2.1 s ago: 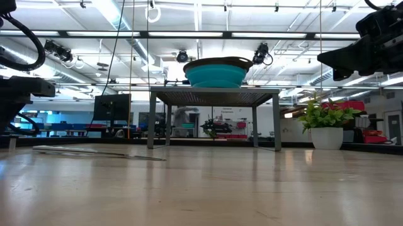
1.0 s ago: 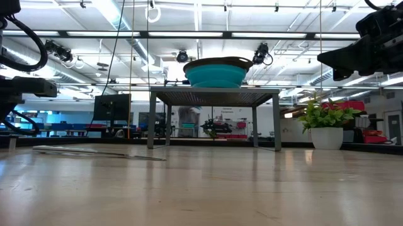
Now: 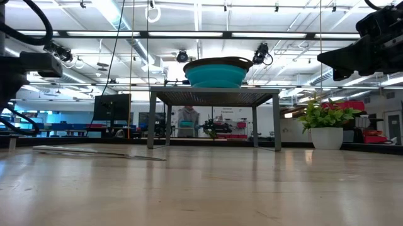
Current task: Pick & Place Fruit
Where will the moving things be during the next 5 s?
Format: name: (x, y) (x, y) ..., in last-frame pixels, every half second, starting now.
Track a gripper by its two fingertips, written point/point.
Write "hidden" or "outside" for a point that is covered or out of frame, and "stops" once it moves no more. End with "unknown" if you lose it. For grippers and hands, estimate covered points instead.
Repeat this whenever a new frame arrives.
red pear: hidden hidden (4, 86) (39, 58) (85, 15) (98, 5) (104, 1) hidden hidden hidden (175, 6)
robot's left gripper: outside outside (17, 90)/outside (57, 63)/(31, 63) (99, 19)/(81, 15) (102, 17)/(85, 12) outside outside outside (161, 0)/outside (179, 13)/(177, 9)

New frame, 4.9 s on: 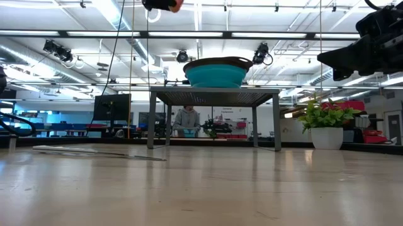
red pear: (174, 3) (179, 16) (181, 14) (182, 13) (196, 28) (206, 30) (207, 31) (209, 42) (211, 52) (212, 57) (212, 60)
robot's left gripper: (176, 11)/(174, 7) (182, 22)/(183, 18) (185, 20)/(187, 16) (186, 17)/(188, 13) (198, 30)/(202, 27) (209, 38)/(212, 35) (210, 32)/(214, 30) (211, 40)/(214, 38) (214, 58)/(218, 56) (214, 58)/(218, 56) (212, 62)/(215, 60)

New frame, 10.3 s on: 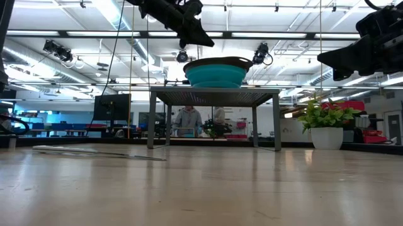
robot's left gripper: (212, 45)/(212, 45) (211, 39)/(211, 39) (217, 26)/(217, 26) (208, 23)/(208, 23) (184, 30)/(184, 30) (165, 31)/(165, 31) (162, 23)/(162, 23) (166, 19)/(166, 19) (166, 32)/(166, 32) (156, 33)/(156, 33) (125, 54)/(125, 54)

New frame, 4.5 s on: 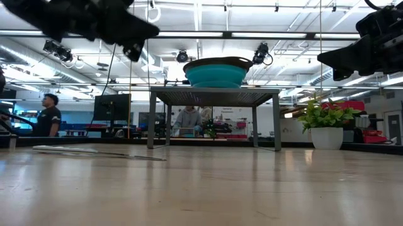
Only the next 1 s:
robot's left gripper: (156, 33)/(156, 33) (125, 54)/(125, 54) (110, 57)/(110, 57)

